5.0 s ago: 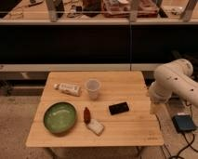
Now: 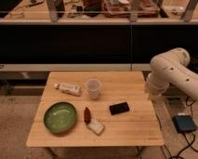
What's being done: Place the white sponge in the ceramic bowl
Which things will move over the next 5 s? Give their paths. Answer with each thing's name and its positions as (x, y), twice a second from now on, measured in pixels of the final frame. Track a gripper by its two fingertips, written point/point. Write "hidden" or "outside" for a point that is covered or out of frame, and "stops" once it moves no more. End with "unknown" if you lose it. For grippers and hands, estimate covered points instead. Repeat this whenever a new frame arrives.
robot's right gripper: (149, 103)/(144, 91) (146, 102)/(141, 91) (143, 98)/(138, 86) (136, 102)/(131, 90) (138, 102)/(132, 90) (137, 107)/(132, 94) (135, 115)/(126, 93) (113, 124)/(108, 101) (101, 133)/(98, 111) (97, 141)/(97, 119) (97, 135)/(97, 122)

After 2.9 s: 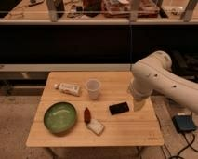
white sponge: (96, 127) (95, 127) (95, 128) (94, 129) (94, 129) (93, 130) (93, 130) (92, 130) stops
robot's right gripper: (137, 112)/(128, 92) (118, 122)/(111, 99) (103, 131)/(99, 108) (97, 140)/(96, 118) (97, 135)/(97, 123) (97, 136)/(97, 124) (97, 135)/(97, 123) (97, 140)/(96, 120) (95, 144)/(93, 122) (91, 141)/(89, 121) (90, 136)/(90, 127)

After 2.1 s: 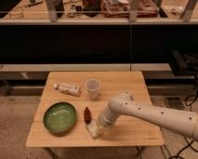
white sponge: (93, 130) (93, 130) (93, 130) (92, 130) (92, 130) (92, 131) (91, 131) (91, 131) stops
small reddish-brown bottle: (88, 115) (87, 116) (87, 116) (86, 116) (86, 116) (85, 116) (85, 116) (84, 116) stops
robot's right gripper: (97, 135)/(97, 122) (96, 136)/(96, 123) (97, 135)/(97, 123) (97, 142)/(96, 120) (94, 144)/(92, 122) (90, 140)/(89, 123) (90, 135)/(90, 127) stops

